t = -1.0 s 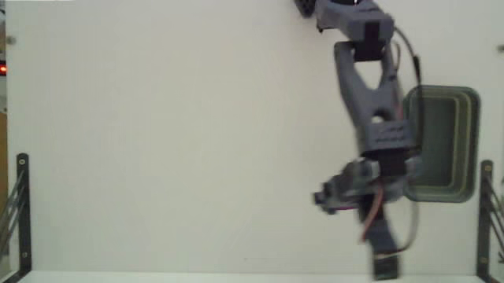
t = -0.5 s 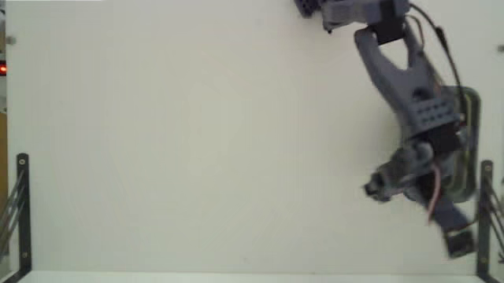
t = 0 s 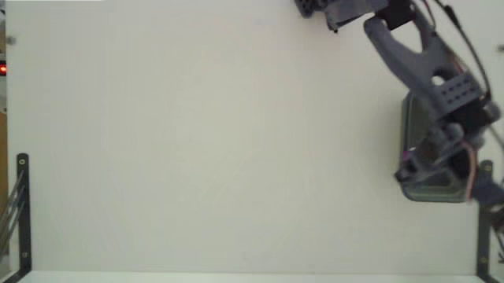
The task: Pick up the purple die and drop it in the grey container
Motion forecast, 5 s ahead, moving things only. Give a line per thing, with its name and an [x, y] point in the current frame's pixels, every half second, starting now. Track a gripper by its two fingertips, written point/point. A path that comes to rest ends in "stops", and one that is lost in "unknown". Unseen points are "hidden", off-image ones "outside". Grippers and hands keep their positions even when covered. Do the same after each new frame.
purple light-up die: [419, 160] [430, 152] [435, 149] [430, 145] [427, 135] [429, 127] [429, 127] [429, 127] [429, 127] hidden [429, 127]
gripper: [441, 168]/[425, 142] [457, 154]/[439, 130] [460, 153]/[441, 129] [460, 153]/[441, 129] [464, 151]/[417, 92] [464, 151]/[417, 92] [464, 151]/[417, 92] [461, 150]/[415, 90] [443, 149]/[403, 87] [412, 147]/[381, 81] [380, 136]/[362, 69]

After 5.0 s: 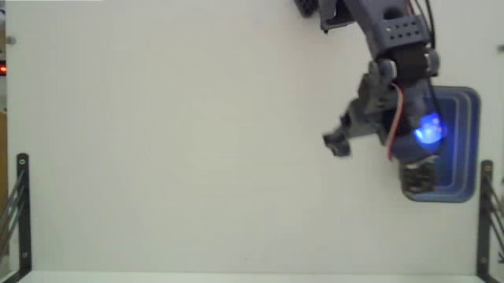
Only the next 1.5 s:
gripper: [380, 136]/[362, 69] [355, 123]/[347, 57] [342, 115]/[341, 51] [341, 114]/[340, 50]

